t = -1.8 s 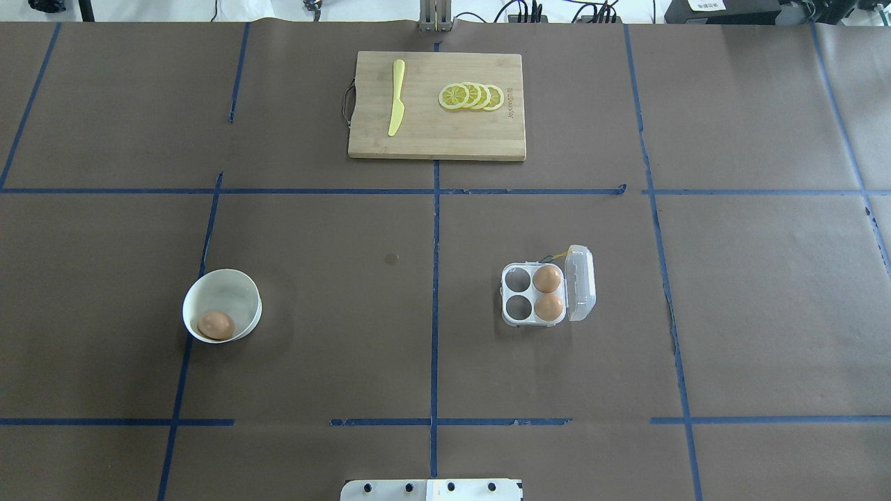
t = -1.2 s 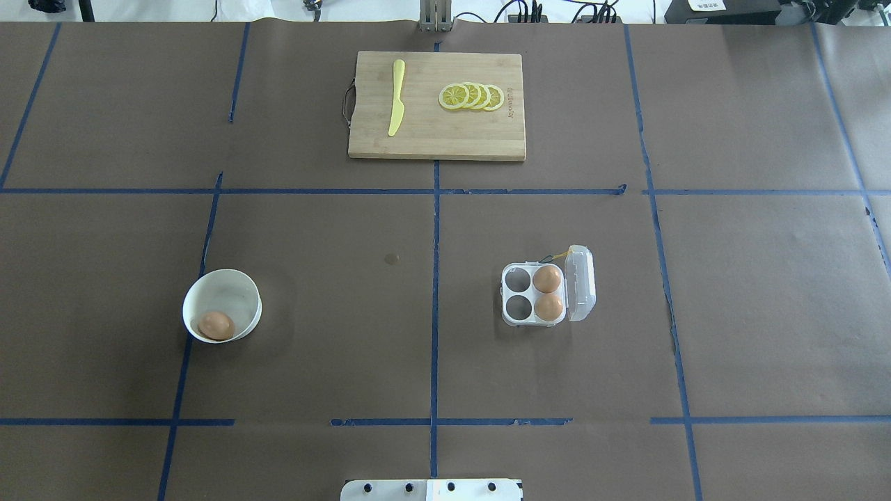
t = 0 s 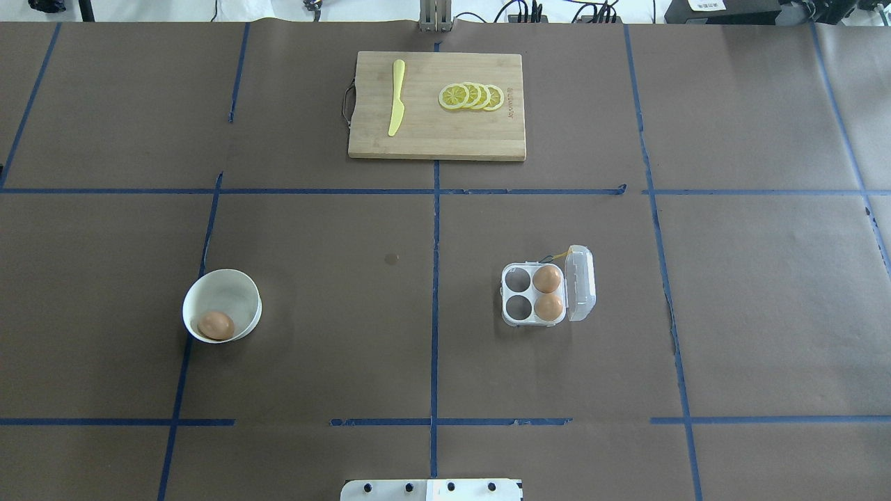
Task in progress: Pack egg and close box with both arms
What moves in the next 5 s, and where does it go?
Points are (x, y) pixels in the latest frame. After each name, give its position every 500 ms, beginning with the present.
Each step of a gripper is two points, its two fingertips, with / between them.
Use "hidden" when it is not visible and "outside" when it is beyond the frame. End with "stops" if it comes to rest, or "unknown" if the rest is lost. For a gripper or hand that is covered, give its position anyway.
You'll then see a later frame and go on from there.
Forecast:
robot's left gripper: outside/(2, 173) (103, 214)/(143, 214) (157, 256)/(197, 251) (208, 268)/(248, 262) (209, 294)/(248, 289) (208, 312)/(247, 309) (207, 318)/(246, 315) (206, 322)/(247, 319) stops

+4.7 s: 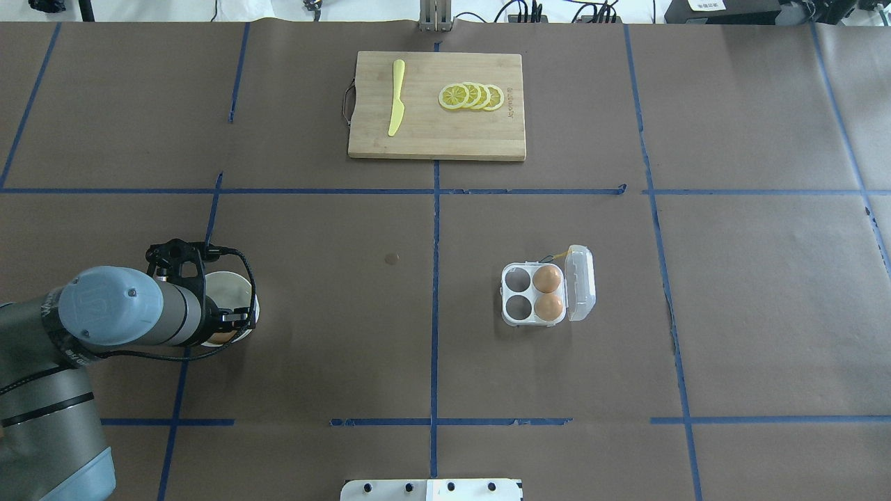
brown egg: (219, 328) (219, 318) (244, 281) (308, 267) (393, 279) (479, 291) (530, 299) (530, 301) (531, 301) (533, 297) (533, 292)
robot's left gripper: (210, 327)/(249, 324) (211, 321)/(248, 320) (209, 274)/(247, 276) (291, 240)/(327, 240) (394, 269)/(421, 269) (478, 288)/(507, 287) (522, 292)/(552, 288) (522, 298)/(552, 291) (523, 299)/(552, 291) (523, 296)/(551, 284) (522, 293)/(548, 278)

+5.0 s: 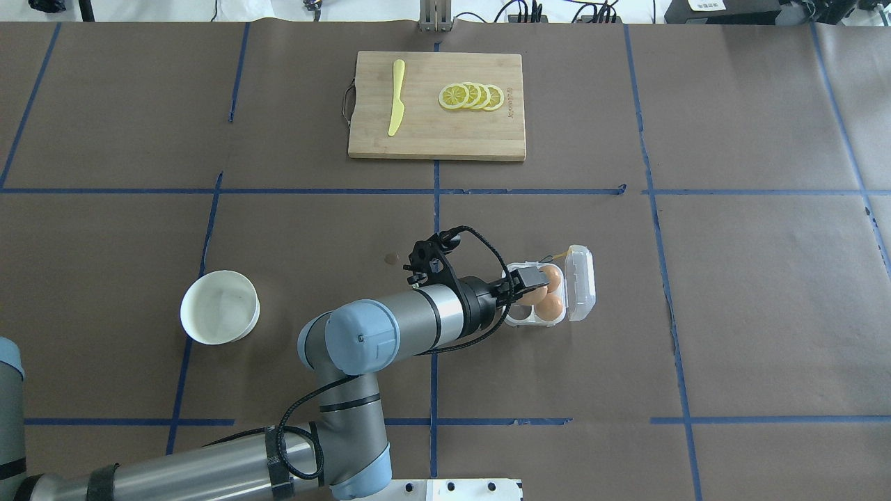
brown egg: (533, 292) (533, 295) (527, 300) (521, 306) stops
robot's left gripper: (522, 293)/(548, 278) (521, 295)/(549, 280) (519, 296)/(550, 281) (519, 295)/(553, 279) (499, 288)/(543, 274) (403, 247)/(452, 245) (242, 173)/(290, 190) outside/(33, 133) outside outside outside
robot's right gripper: outside outside outside outside outside outside outside outside outside (875, 219)/outside (727, 249)/(762, 254)

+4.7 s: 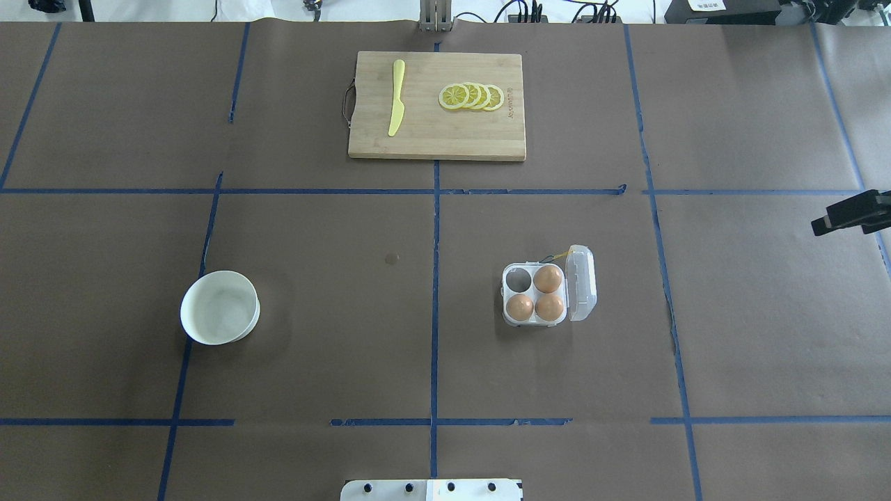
robot's right gripper: (821, 227)/(870, 225) (683, 264)/(703, 268) (553, 279)/(553, 279) (562, 257)/(562, 257) (663, 223)/(703, 228) (866, 206)/outside outside outside outside outside outside

